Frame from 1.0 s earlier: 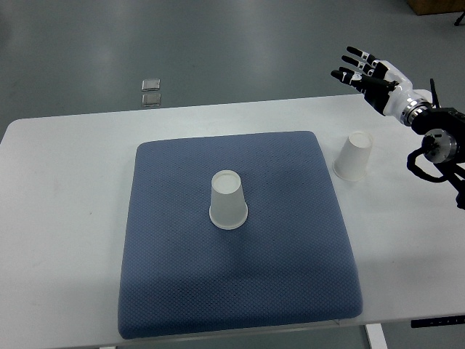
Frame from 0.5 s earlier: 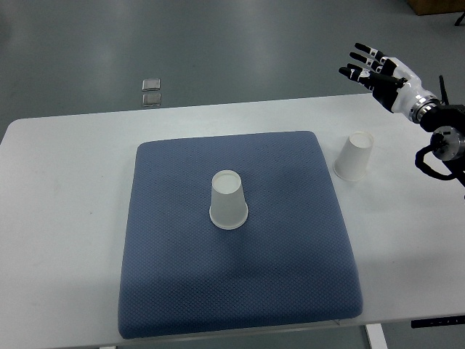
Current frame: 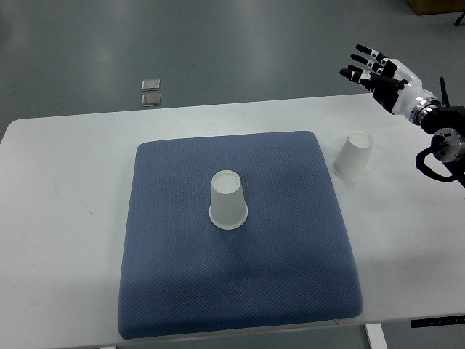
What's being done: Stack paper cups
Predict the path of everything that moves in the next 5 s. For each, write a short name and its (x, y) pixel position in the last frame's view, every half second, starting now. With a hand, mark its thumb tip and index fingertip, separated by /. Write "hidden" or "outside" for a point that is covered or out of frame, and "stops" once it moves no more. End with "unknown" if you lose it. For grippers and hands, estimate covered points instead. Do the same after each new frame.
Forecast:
white paper cup: (353, 157) (353, 157) (353, 157) (353, 157) (353, 157) (353, 157) (353, 157) (355, 158) (355, 136) (310, 116) (278, 113)
five-fingered robot hand: (341, 72)/(357, 47) (346, 73)/(361, 47) (351, 91)/(356, 62) (357, 121)/(347, 87) (364, 150)/(339, 112) (366, 164)/(335, 125) (366, 167)/(336, 131) (366, 164)/(343, 141) (365, 141)/(346, 119) (324, 121)/(299, 98) (294, 118)/(265, 94)

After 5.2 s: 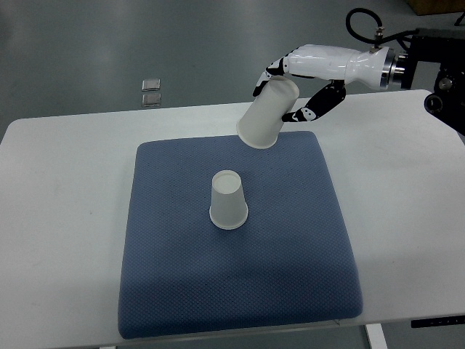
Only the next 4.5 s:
white paper cup: (267, 113) (248, 142) (232, 160) (224, 165) (225, 164) (227, 162) (226, 164) (224, 192) (223, 198) (223, 198)
five-fingered robot hand: (283, 118)/(254, 95) (266, 145)/(232, 126) (250, 162)/(215, 146) (241, 167)/(207, 152) (243, 166)/(208, 152) (247, 164)/(210, 150) (246, 166)/(204, 150) (251, 171)/(208, 154) (298, 118)/(282, 79) (335, 92)/(346, 59)

